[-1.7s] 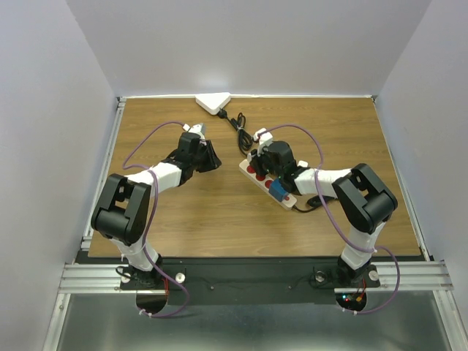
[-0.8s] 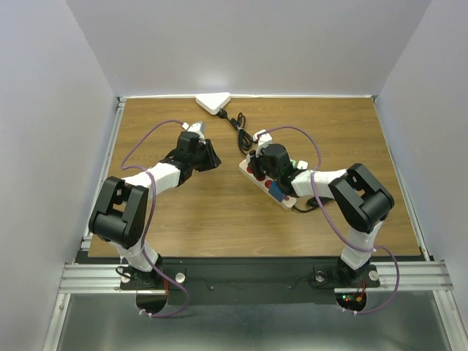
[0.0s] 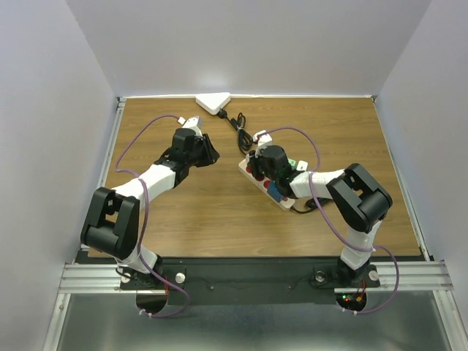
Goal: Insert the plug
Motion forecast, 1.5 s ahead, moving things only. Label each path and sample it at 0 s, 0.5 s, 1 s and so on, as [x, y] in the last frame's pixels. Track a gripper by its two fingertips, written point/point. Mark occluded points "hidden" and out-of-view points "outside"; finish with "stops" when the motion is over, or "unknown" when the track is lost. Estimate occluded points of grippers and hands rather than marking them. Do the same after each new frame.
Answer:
robot's left gripper: [212, 156]/[219, 155] [208, 156]/[219, 154] [202, 151]/[216, 148] [180, 140]/[202, 136]
robot's right gripper: [248, 170]/[251, 168] [243, 174]/[257, 168] [247, 167]/[269, 158] [285, 144]/[310, 144]

